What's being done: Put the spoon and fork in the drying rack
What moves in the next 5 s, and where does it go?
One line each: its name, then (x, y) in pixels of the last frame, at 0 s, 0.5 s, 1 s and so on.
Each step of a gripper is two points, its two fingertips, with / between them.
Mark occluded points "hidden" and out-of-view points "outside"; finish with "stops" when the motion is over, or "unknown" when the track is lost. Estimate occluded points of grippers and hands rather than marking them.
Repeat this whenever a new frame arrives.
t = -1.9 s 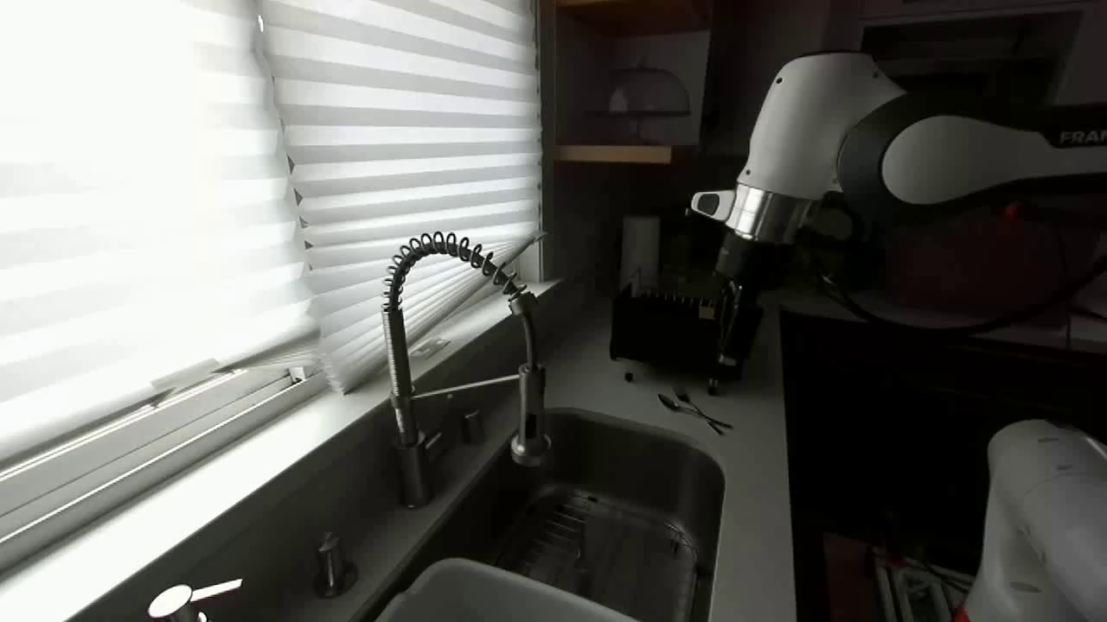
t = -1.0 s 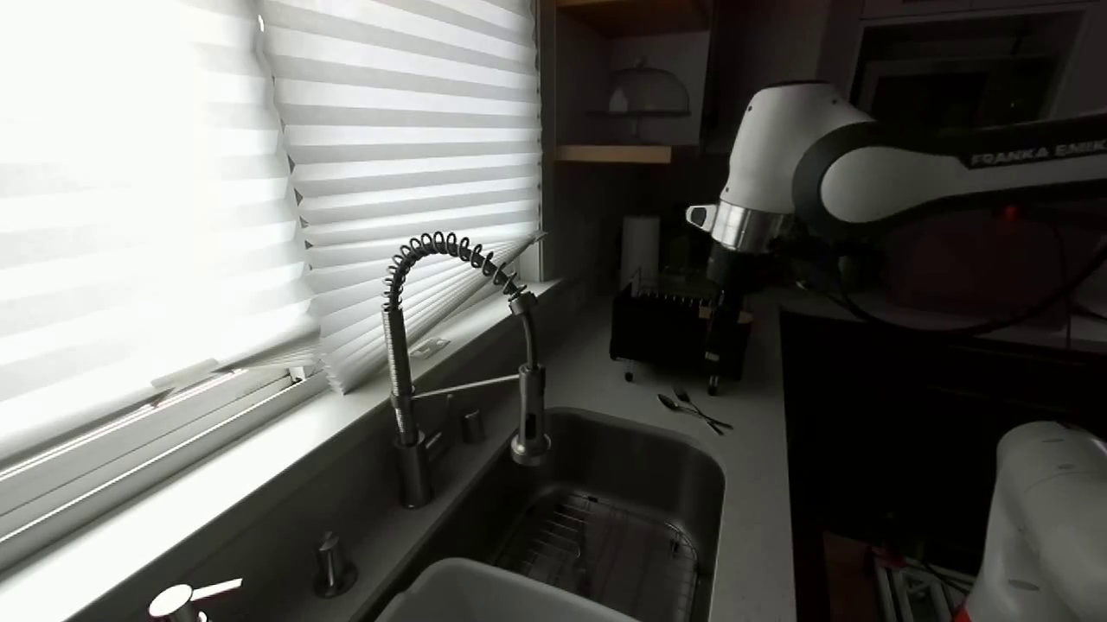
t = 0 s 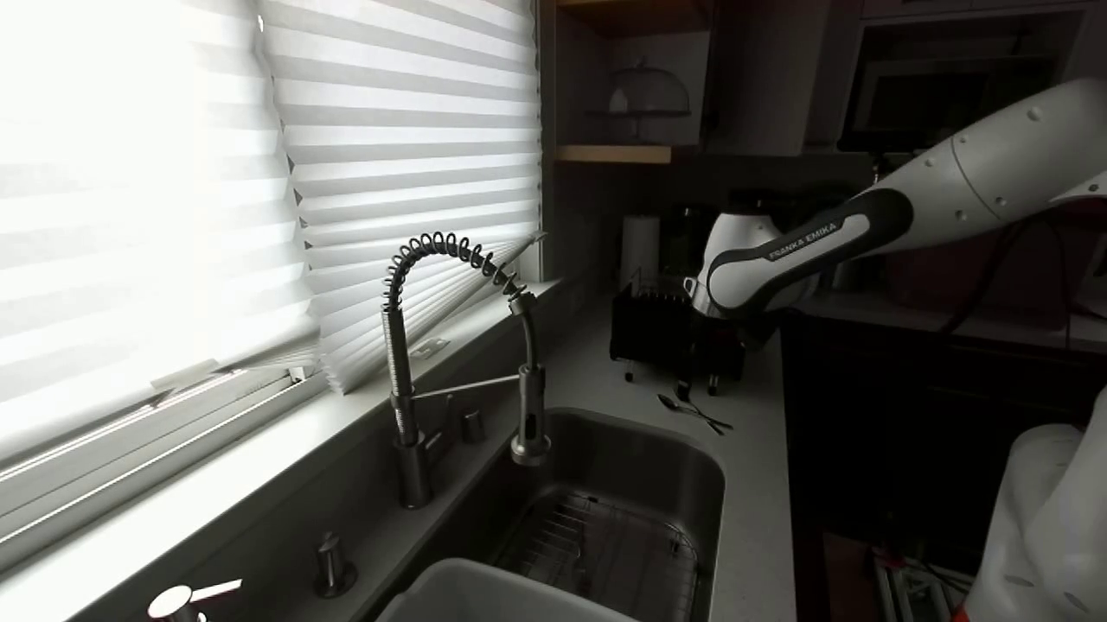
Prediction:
metal spoon: (690, 411) (690, 411) (690, 411) (690, 411) (690, 411) (690, 411) (693, 410) (692, 408) (684, 396) (673, 370) (663, 344)
metal fork: (697, 411) (697, 411) (697, 411) (697, 411) (697, 411) (697, 411) (697, 411) (695, 408) (688, 396) (677, 370) (666, 345)
gripper: (700, 376)/(683, 395) (701, 376)/(683, 395) (709, 379)/(689, 396) (721, 391)/(697, 407) (720, 402)/(694, 417) (706, 406)/(683, 418) (697, 411)/(690, 415) (693, 411)/(690, 412) (687, 403)/(684, 404) (678, 370)/(676, 371) (676, 367)/(674, 368)

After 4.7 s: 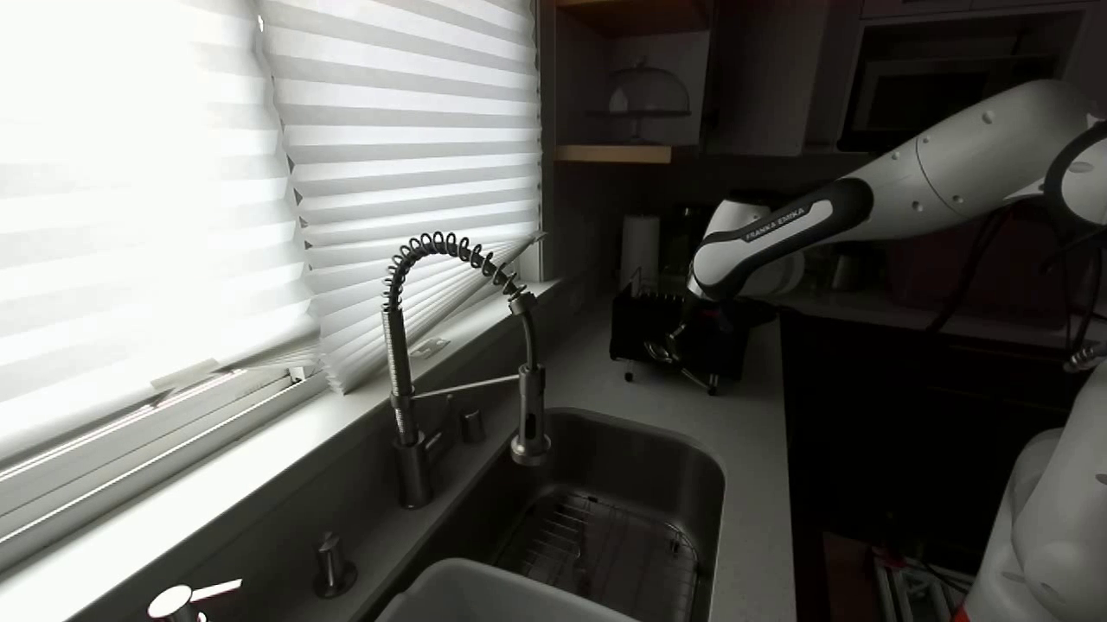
metal spoon: (669, 361) (659, 336) (649, 310) (639, 285) (633, 267) (631, 263) (633, 266) (632, 276) (633, 282) (632, 287) (630, 292)
metal fork: (673, 361) (663, 336) (653, 312) (643, 287) (634, 268) (633, 264) (634, 268) (633, 278) (634, 284) (632, 288) (629, 293)
gripper: (678, 368)/(676, 369) (671, 361)/(669, 362) (655, 329)/(653, 329) (644, 292)/(640, 291) (633, 271)/(630, 270) (632, 263)/(629, 262) (632, 262)/(629, 261) (632, 273)/(629, 273) (632, 280)/(629, 279) stops

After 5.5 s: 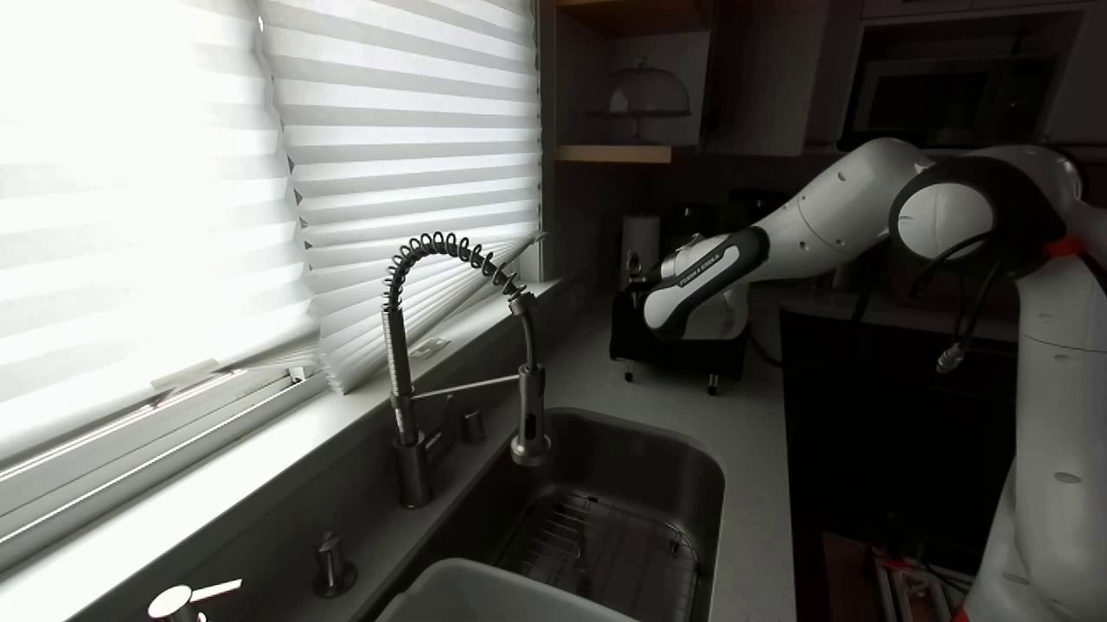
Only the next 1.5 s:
gripper: (634, 289)/(630, 289) (642, 284)/(622, 283) (653, 262)/(621, 259) (673, 274)/(641, 271)

